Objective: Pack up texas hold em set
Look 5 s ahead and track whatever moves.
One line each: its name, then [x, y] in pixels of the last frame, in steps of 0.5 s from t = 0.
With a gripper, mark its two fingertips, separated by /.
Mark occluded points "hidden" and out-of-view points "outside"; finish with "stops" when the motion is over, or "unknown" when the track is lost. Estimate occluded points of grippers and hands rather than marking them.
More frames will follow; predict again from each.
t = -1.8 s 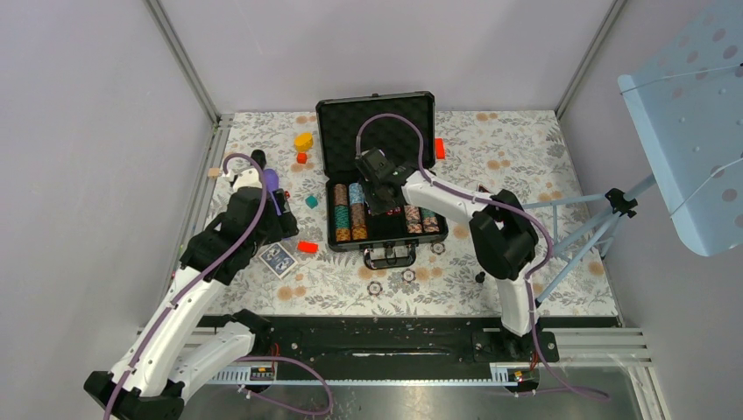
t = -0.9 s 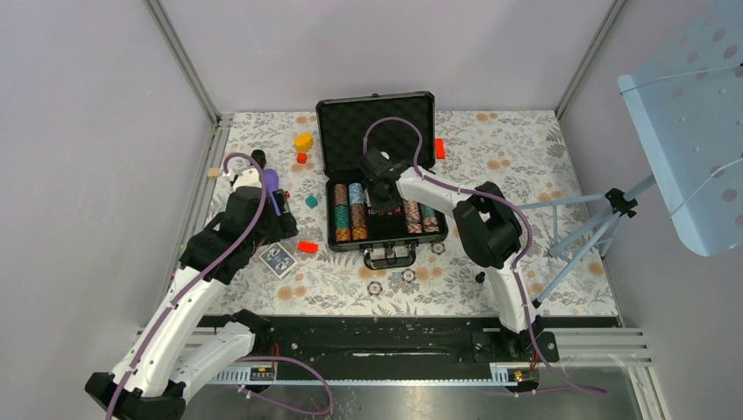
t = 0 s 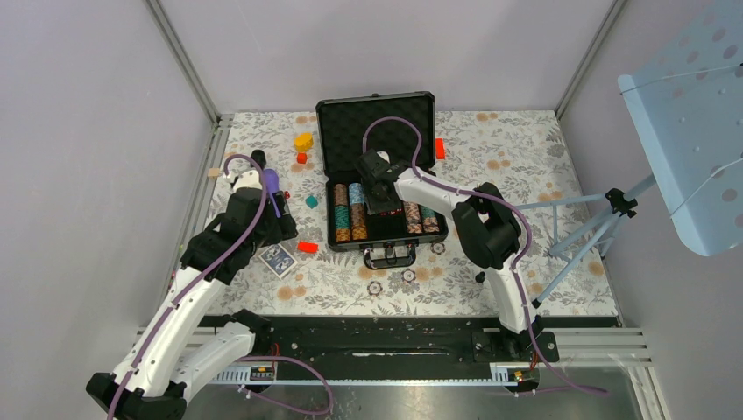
robot's left gripper: [267, 229]/[293, 222] [267, 229]/[293, 222] [271, 222]/[294, 214] [292, 189]/[306, 183] [286, 190]/[299, 184] [282, 192]/[294, 187] [281, 196]/[293, 191] [283, 195]/[291, 191] [285, 194]/[290, 192] [302, 191]/[308, 189] [378, 195]/[384, 194]
robot's right gripper: [376, 212]/[388, 209] [379, 204]/[390, 202] [385, 200]/[396, 198] [420, 219]/[431, 218] [431, 230]/[443, 228] [431, 231]/[443, 229] [431, 232]/[443, 230] [431, 233]/[443, 231] [431, 233]/[444, 231] [435, 232]/[447, 231] [442, 237]/[456, 236]

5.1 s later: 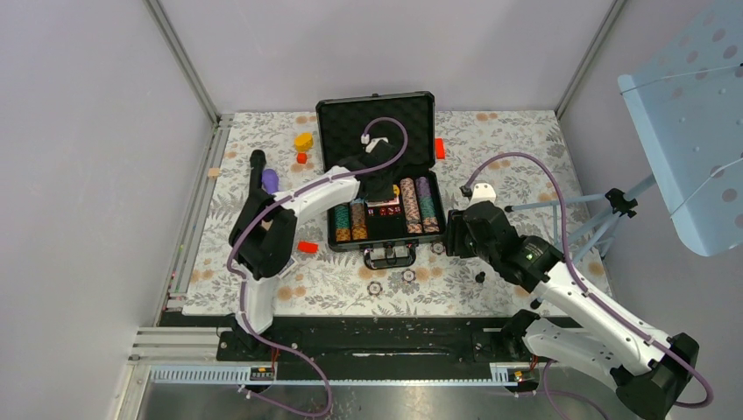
robot's left gripper: [382, 198]/[388, 197] [379, 204]/[384, 204] [376, 206]/[381, 206] [374, 207]/[379, 207] [374, 208]/[380, 207] [374, 208]/[381, 208] [373, 208]/[382, 207] [371, 208]/[380, 207] [369, 205]/[379, 204] [369, 198]/[378, 198] [375, 203]/[376, 203]

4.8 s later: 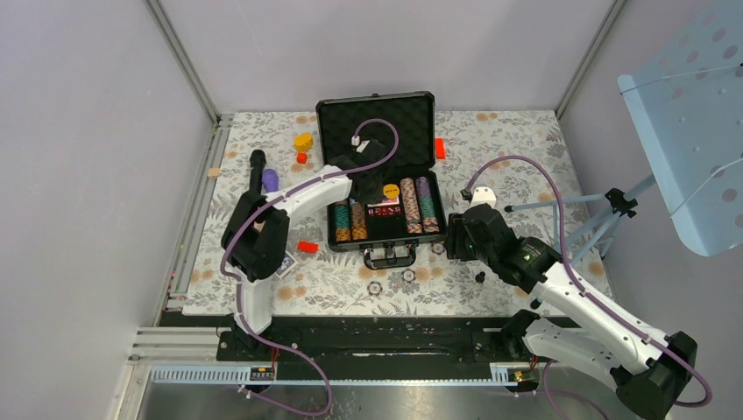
robot's left gripper: [373, 201]/[376, 201] [376, 208]/[377, 208] [377, 208]/[378, 208] [376, 205]/[377, 205] [375, 200]/[377, 200] [377, 195]/[379, 195] [380, 202]/[381, 202] [379, 206]/[380, 206] [379, 209]/[379, 209] [380, 206]/[380, 206] [341, 172]/[365, 168]

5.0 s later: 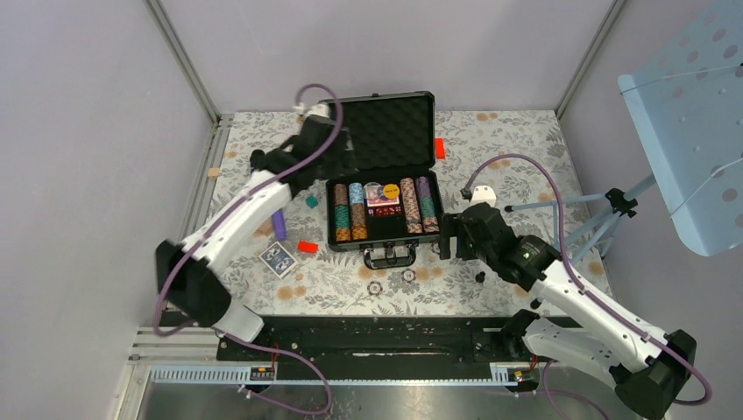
striped poker chip: [438, 247] [438, 247] [438, 247] [438, 247] [437, 249] [437, 252] [437, 254] [441, 267] [443, 274] stops
robot's left gripper: [326, 170]/[354, 164] [260, 196]/[292, 180] [246, 217]/[272, 195] [251, 223]/[278, 206] [255, 219]/[282, 204] [257, 220]/[283, 204] [258, 220]/[284, 204] [259, 221]/[285, 205] [261, 223]/[286, 207] [261, 232]/[286, 215] [254, 253]/[280, 230]
robot's right gripper: [440, 243]/[471, 239] [440, 241]/[473, 239] [441, 239]/[474, 239] [428, 249]/[455, 251] [427, 246]/[451, 247] [432, 243]/[448, 244] [433, 245]/[445, 246] [435, 263]/[448, 264] [433, 262]/[452, 262] [428, 256]/[450, 256] [429, 251]/[452, 252]

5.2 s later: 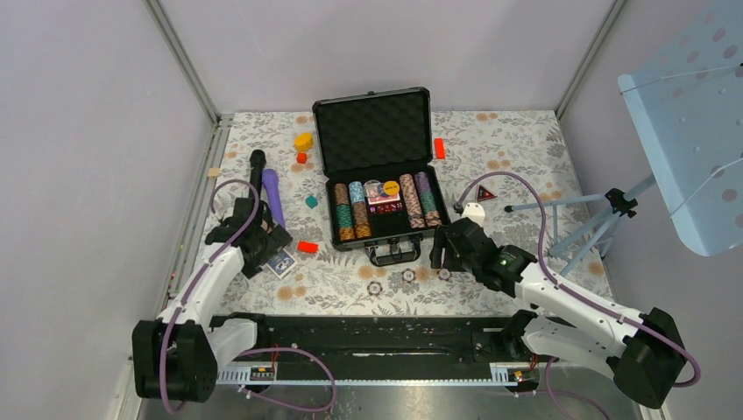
blue card deck: [277, 260] [277, 260] [277, 259] [282, 247] [320, 200] [380, 204] hidden [389, 216] stops
robot's left gripper: [261, 268]/[286, 244] [263, 271]/[288, 247] [268, 268]/[286, 252] [264, 257]/[283, 242] [321, 185]/[345, 186] [381, 191]/[398, 205] [390, 202]/[397, 224] [396, 203]/[397, 224] [391, 209]/[392, 230] stops
robot's right gripper: [431, 255]/[454, 255] [431, 258]/[454, 258] [431, 259]/[455, 259] [435, 258]/[458, 258] [444, 255]/[469, 255] [455, 249]/[482, 251] [460, 251]/[486, 253] stops

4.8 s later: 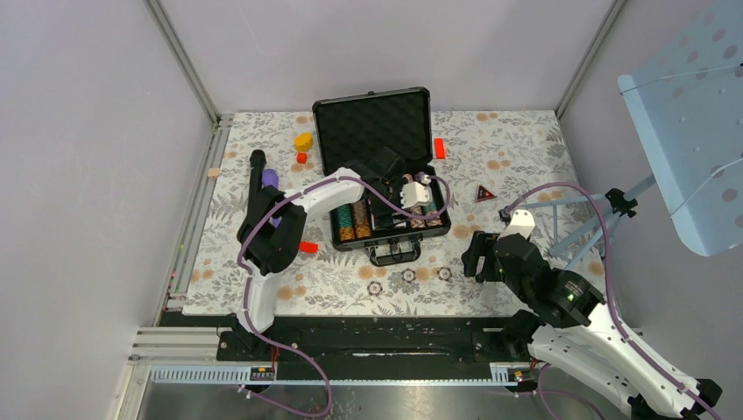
robot's left gripper: [390, 207]/[392, 227] [390, 208]/[393, 232] [389, 190]/[396, 218] [318, 168]/[353, 185] [261, 206]/[300, 210] [267, 215]/[304, 218] stops
robot's right gripper: [463, 256]/[490, 256] [462, 256]/[490, 256] [464, 254]/[492, 254] [416, 238]/[442, 233] [380, 217]/[396, 212] [379, 204]/[391, 201] [382, 210]/[392, 207] [382, 210]/[392, 208] [382, 212]/[393, 210] [383, 218]/[394, 216] [390, 229]/[404, 226]

